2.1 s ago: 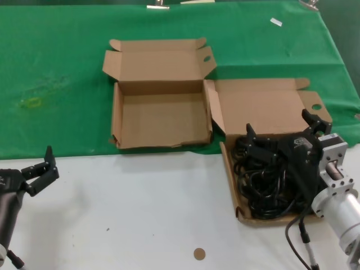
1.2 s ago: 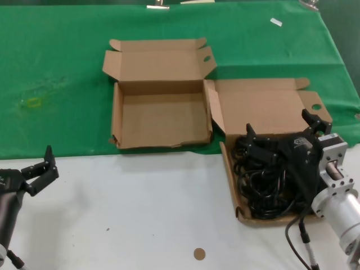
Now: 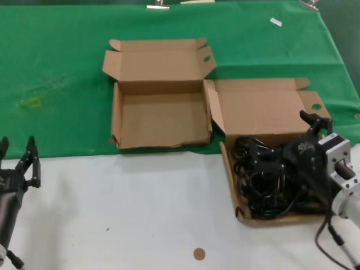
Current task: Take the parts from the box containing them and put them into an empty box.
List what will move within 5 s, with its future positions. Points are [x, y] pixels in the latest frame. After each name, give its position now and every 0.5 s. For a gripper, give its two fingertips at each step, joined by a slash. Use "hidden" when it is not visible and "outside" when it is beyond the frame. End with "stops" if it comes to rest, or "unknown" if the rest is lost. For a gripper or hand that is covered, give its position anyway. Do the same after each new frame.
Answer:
black bundled power cord: [274, 170] [274, 170] [274, 170] [274, 170] [274, 170] [274, 170] [275, 169] [258, 153] [242, 136] [225, 120] [180, 108]
robot's left gripper: [9, 142]/[34, 140] [17, 140]/[27, 140] [20, 140]/[24, 139] stops
robot's right gripper: [253, 143]/[302, 115] [266, 164]/[299, 116] [284, 179]/[299, 123] [300, 197]/[298, 139] [298, 194]/[289, 139] [291, 186]/[283, 142] [288, 181]/[282, 152] [287, 173]/[285, 162] [283, 154]/[281, 145] [237, 123]/[235, 114] [184, 109]/[182, 100]

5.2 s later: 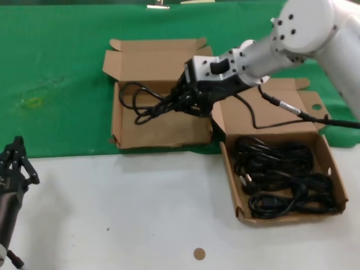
black bundled power cord: [161, 103] [161, 106] [164, 111] stops
robot's left gripper: [20, 140]/[24, 139] [20, 140]/[24, 139] [20, 140]/[24, 139] [19, 140]/[24, 139] [16, 140]/[27, 140] [2, 144]/[39, 141] outside/[47, 144] outside/[51, 146] stops
robot's right gripper: [172, 106]/[171, 98] [169, 99]/[168, 91] [172, 96]/[170, 80] [170, 101]/[168, 72] [156, 116]/[163, 72] [157, 122]/[179, 78] [177, 123]/[213, 88] [213, 125]/[259, 102] [251, 128]/[304, 115] stops

